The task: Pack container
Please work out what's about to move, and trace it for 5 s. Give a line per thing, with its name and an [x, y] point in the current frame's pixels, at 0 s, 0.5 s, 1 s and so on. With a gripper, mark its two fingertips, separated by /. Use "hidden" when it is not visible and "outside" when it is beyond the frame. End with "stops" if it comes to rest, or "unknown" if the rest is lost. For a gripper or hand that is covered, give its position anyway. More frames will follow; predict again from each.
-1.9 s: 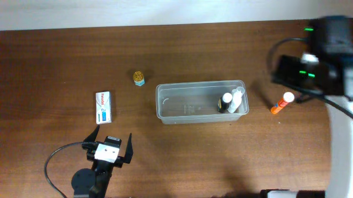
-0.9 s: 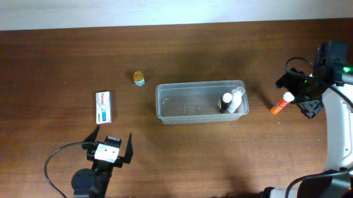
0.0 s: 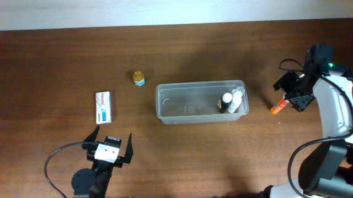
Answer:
orange tube with white cap: [282, 103] [282, 103] [282, 103] [283, 103] [284, 102] [281, 86] [261, 69] [243, 71] [239, 75] [235, 79] [232, 80]
robot's right gripper: [277, 90]/[290, 104] [279, 92]/[289, 103] [282, 95]/[289, 101] [283, 96]/[288, 101] [284, 97]/[288, 100] [290, 80]/[294, 84] [258, 60]/[263, 62] [245, 62]/[252, 64] [237, 66]/[243, 68] [234, 69]/[240, 70] [230, 70]/[236, 72]

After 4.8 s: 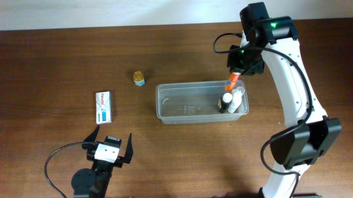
orange tube with white cap: [233, 80] [231, 81] [230, 83] [229, 84] [229, 85] [230, 86] [231, 86] [232, 87] [233, 88] [234, 90] [235, 92]
white spray bottle: [236, 101] [236, 101] [236, 101] [236, 100] [237, 100] [238, 101] [239, 102] [240, 102] [241, 103] stops
robot's right gripper: [231, 70]/[238, 72] [229, 71]/[235, 72] [227, 73]/[233, 74] [228, 72]/[234, 74] [227, 73]/[233, 74] [227, 73]/[232, 74] [229, 78]/[234, 78] [227, 72]/[233, 73] [228, 74]/[233, 74] [229, 81]/[236, 82] [232, 86]/[239, 86]

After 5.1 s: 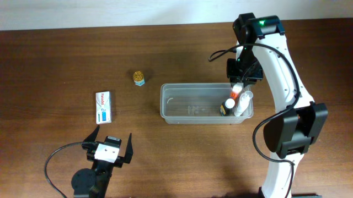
robot's left gripper: [99, 127]/[129, 134] [99, 127]/[129, 134] [99, 127]/[129, 134] [99, 127]/[129, 134] [99, 127]/[129, 134] [98, 127]/[128, 134] [92, 120]/[124, 127] [82, 87]/[114, 94] [96, 102]/[121, 103] [87, 108]/[112, 104] [90, 113]/[114, 108]
robot's right gripper: [232, 86]/[241, 87] [232, 85]/[241, 85] [235, 52]/[266, 55] [309, 49]/[338, 66] [323, 66]/[350, 86] stops

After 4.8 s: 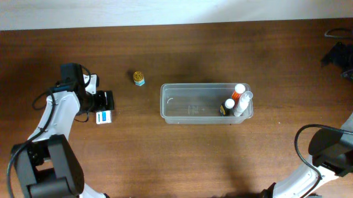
white Panadol box: [104, 107] [104, 107] [104, 107] [101, 107] [100, 107] [101, 96] [125, 77] [174, 94] [187, 105] [189, 104] [187, 107]
robot's left gripper: [88, 108]/[112, 104] [90, 116]/[114, 111] [90, 115]/[111, 111] [93, 115]/[108, 112] [95, 114]/[106, 112] [95, 104]/[106, 102] [117, 83]/[128, 84] [171, 91]/[178, 101] [178, 100]/[182, 110] [181, 98]/[184, 109] [182, 95]/[186, 108]

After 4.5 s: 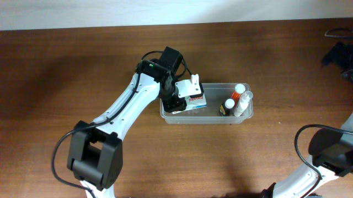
white Panadol box: [189, 104] [187, 107] [185, 110] stops
robot's left gripper: [181, 98]/[184, 109] [182, 95]/[186, 108] [185, 60]/[192, 72] [120, 54]/[138, 58] [115, 65]/[133, 67] [127, 70]/[144, 72] [130, 79]/[146, 78] [130, 79]/[146, 78] [132, 79]/[144, 78] stops

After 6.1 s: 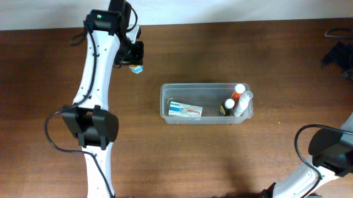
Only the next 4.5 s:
small jar with gold lid: [136, 66] [171, 76] [186, 91] [186, 102] [185, 105] [185, 107] stops
robot's left gripper: [132, 63]/[142, 63] [164, 69]/[173, 70] [192, 84]/[201, 89] [182, 100]/[191, 104] [184, 99]/[192, 103] [183, 101]/[192, 106] [182, 100]/[194, 106] [186, 76]/[202, 84] [159, 60]/[185, 73] [123, 101]/[155, 115]

